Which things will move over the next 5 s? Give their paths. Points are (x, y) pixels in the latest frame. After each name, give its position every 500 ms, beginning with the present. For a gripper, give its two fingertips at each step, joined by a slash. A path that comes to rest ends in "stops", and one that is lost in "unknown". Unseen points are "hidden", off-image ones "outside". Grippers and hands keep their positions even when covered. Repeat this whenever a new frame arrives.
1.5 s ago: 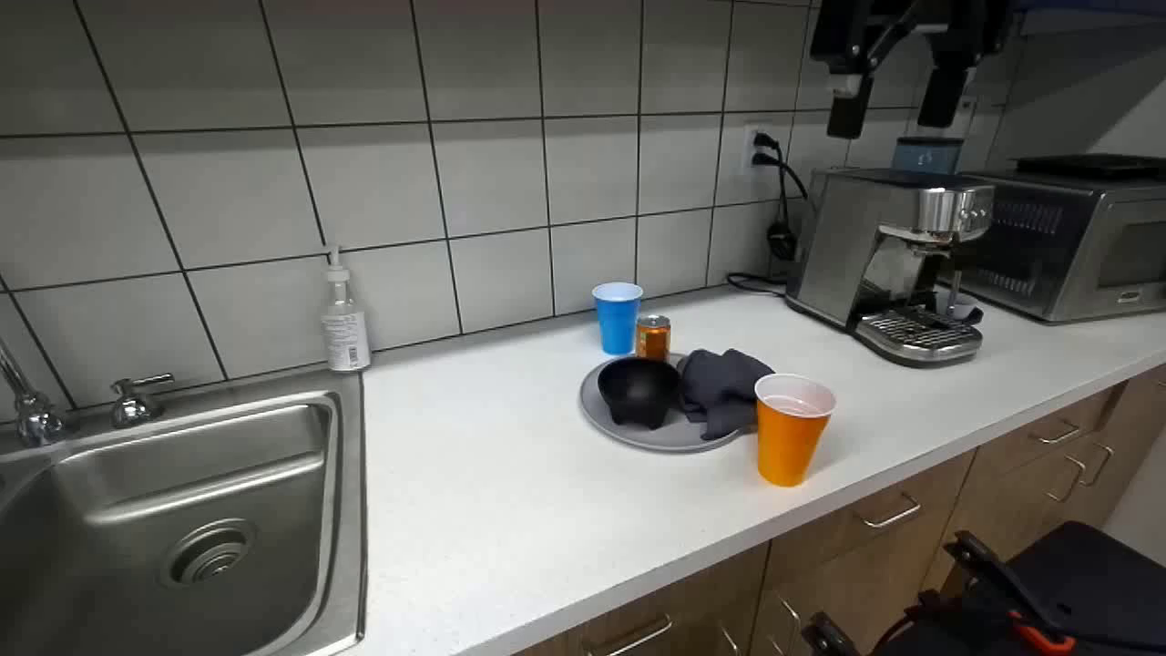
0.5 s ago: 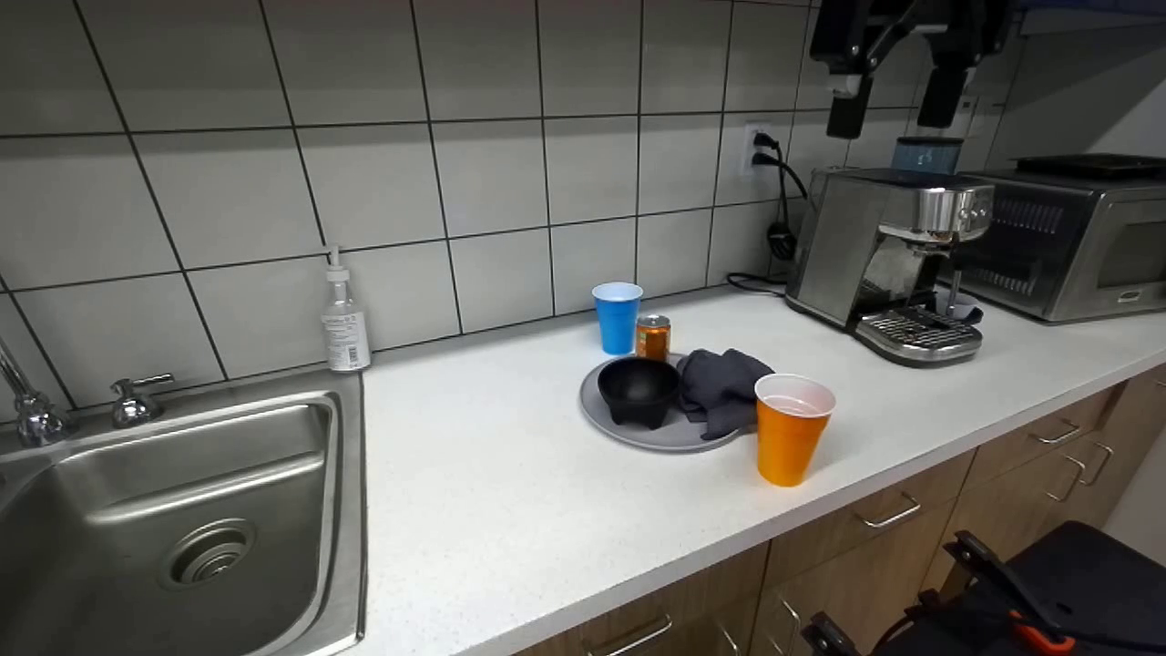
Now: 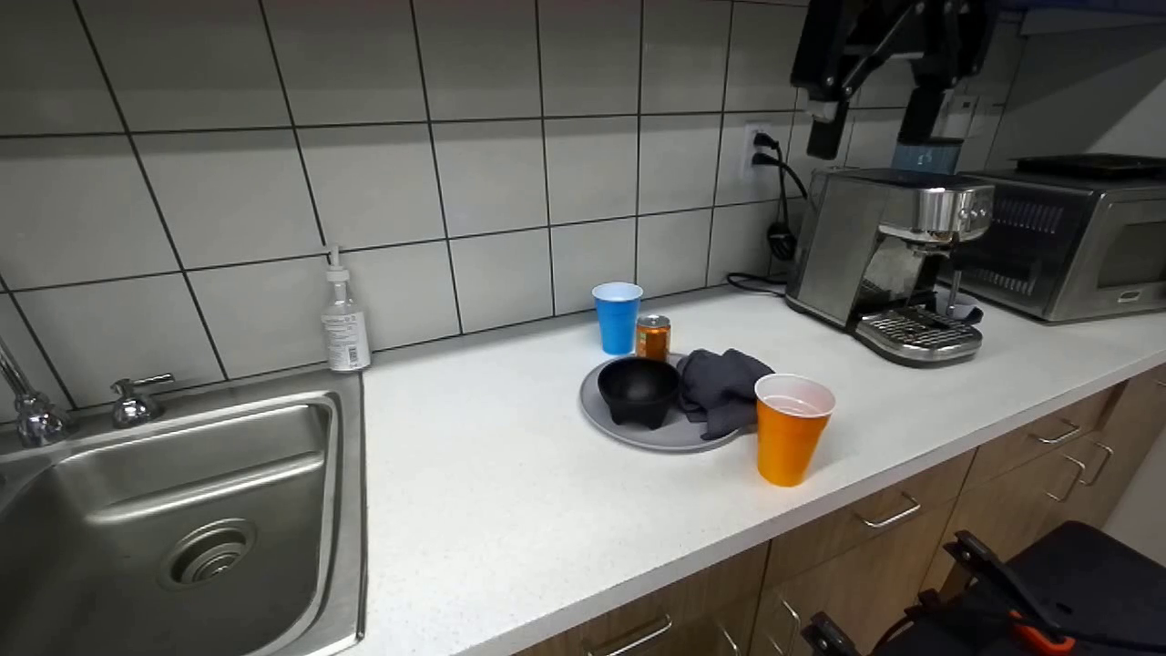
gripper: (905, 140)/(827, 156) (868, 207)/(786, 227) (841, 245)/(758, 262) (814, 285)/(737, 303) (781, 316)/(709, 334) (735, 333)/(669, 350) (688, 342)/(625, 358) (658, 359)/(599, 374) (645, 375)/(587, 388) (630, 380)/(573, 391) (624, 384)/(571, 392)

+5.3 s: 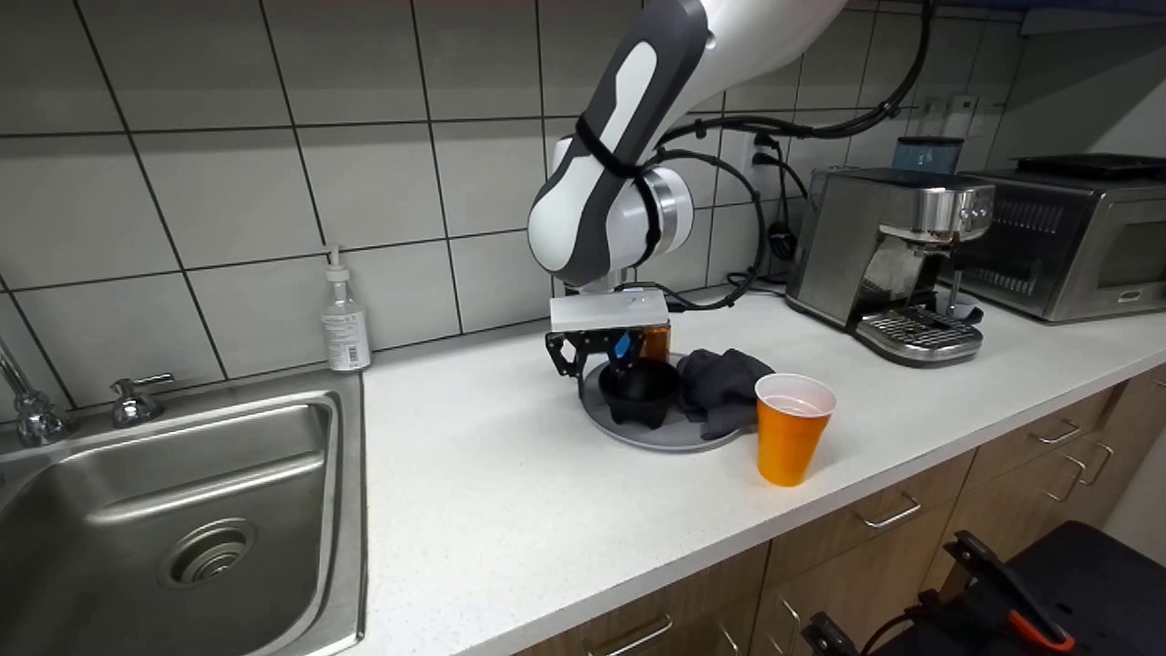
black footed bowl: (639, 390) (638, 390) (636, 388) (627, 381) (614, 375) (592, 383) (567, 416) (551, 444) (556, 458) (558, 469) (554, 478)
gripper: (613, 391)/(582, 395) (602, 389)/(596, 389) (600, 387)/(595, 388) (591, 383)/(586, 384) (574, 372)/(569, 373) (551, 387)/(545, 389) (514, 428)/(508, 431) (502, 457)/(495, 460) (509, 474)/(503, 477) (512, 484)/(506, 487) (509, 491)/(502, 495)

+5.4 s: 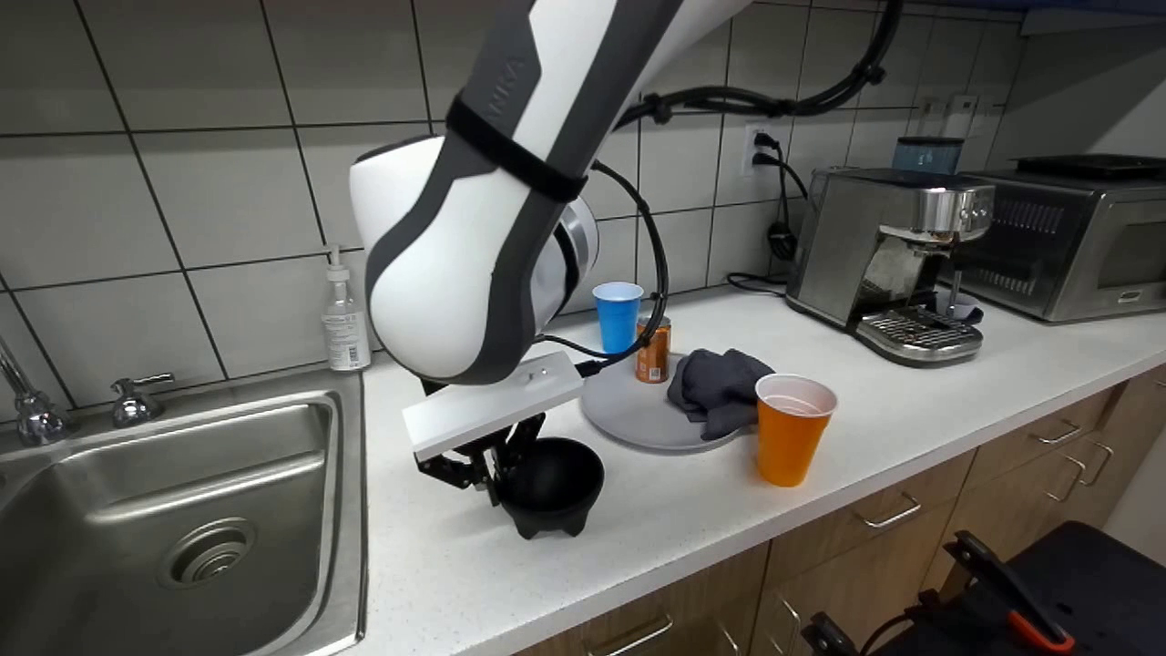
gripper: (504, 493)/(495, 498) (514, 476)/(467, 500) (524, 432)/(449, 466) (550, 390)/(477, 416) (593, 359)/(523, 379) (646, 337)/(580, 353) (683, 324)/(621, 338) (705, 322)/(644, 335) (710, 324)/(648, 337) stops

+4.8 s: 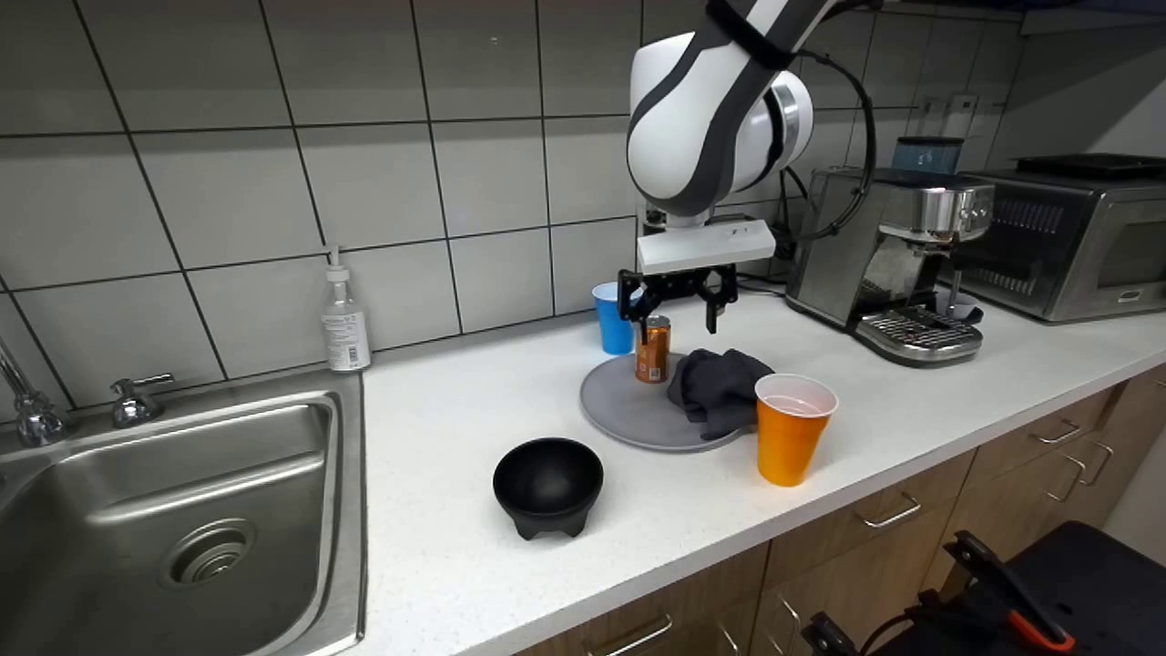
orange soda can: (652, 348) (652, 348) (652, 348) (652, 348) (652, 348) (652, 348) (652, 348) (648, 348) (647, 348) (651, 341) (663, 327)
gripper: (707, 329)/(646, 342) (703, 332)/(644, 344) (695, 331)/(639, 342) (684, 334)/(629, 342) (674, 337)/(620, 343) (671, 336)/(619, 341) (674, 333)/(623, 338) (665, 338)/(631, 341) (665, 339)/(631, 341) (669, 334)/(635, 336) (680, 319)/(646, 319)

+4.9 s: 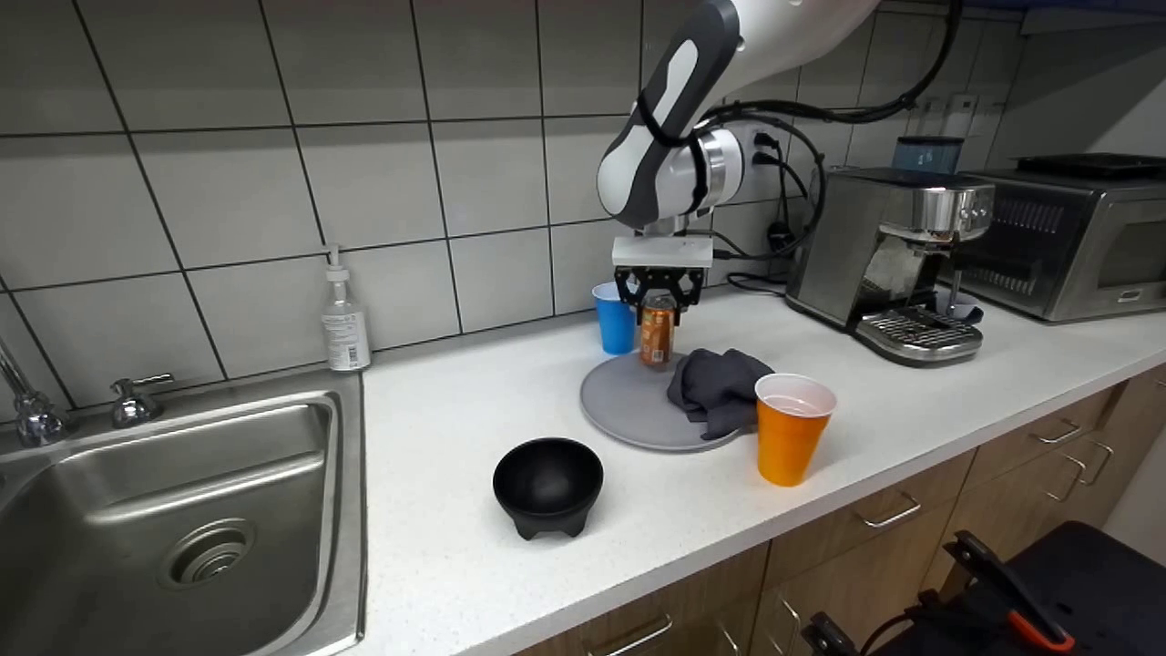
orange soda can: (658, 330) (680, 318) (716, 312) (740, 314) (736, 326) stops
gripper: (676, 324)/(642, 324) (699, 312)/(665, 312) (736, 307)/(703, 306) (758, 310)/(724, 309) (756, 322)/(723, 321) (761, 311)/(712, 309) (762, 301)/(711, 299) (764, 303)/(710, 302) (761, 321)/(705, 321) (757, 338)/(700, 339) (764, 347)/(706, 352)

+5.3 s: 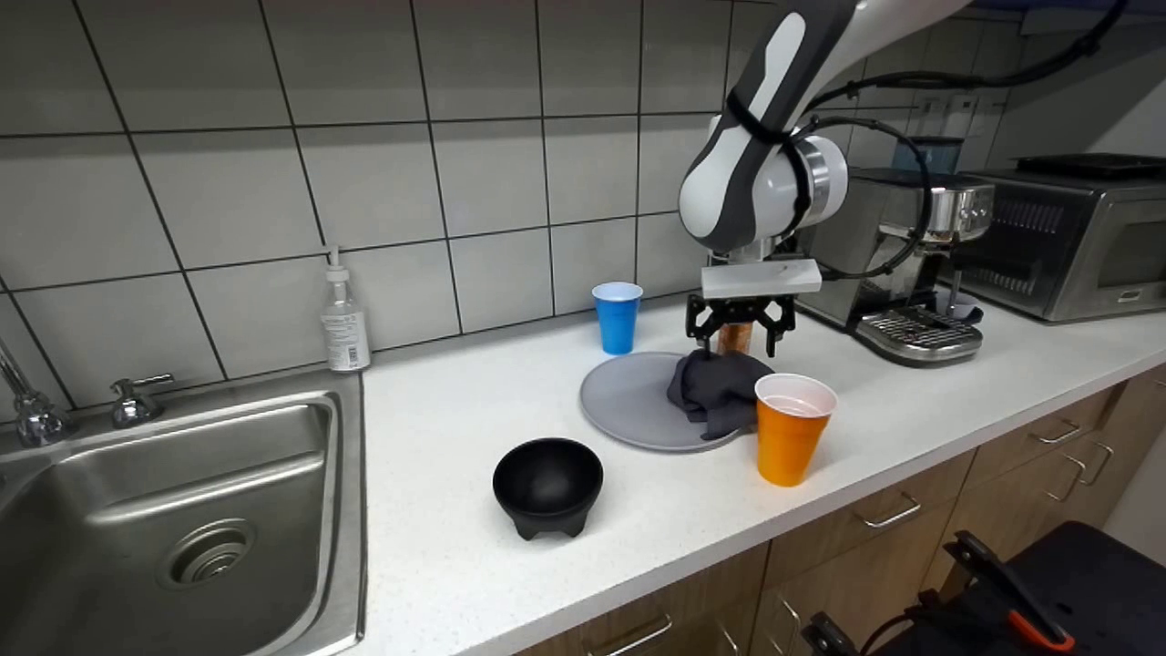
dark grey cloth: (722, 390) (722, 392) (722, 392) (721, 392) (720, 394) (722, 393) (723, 391) (726, 383) (741, 369) (771, 357) (801, 345)
gripper: (768, 354)/(710, 360) (773, 361)/(715, 369) (773, 362)/(715, 370) (763, 368)/(706, 374) (758, 373)/(700, 376) (748, 377)/(709, 379) (729, 380)/(723, 380) (723, 367)/(719, 367) (724, 340)/(720, 340) (755, 328)/(751, 328) (795, 323)/(790, 323)

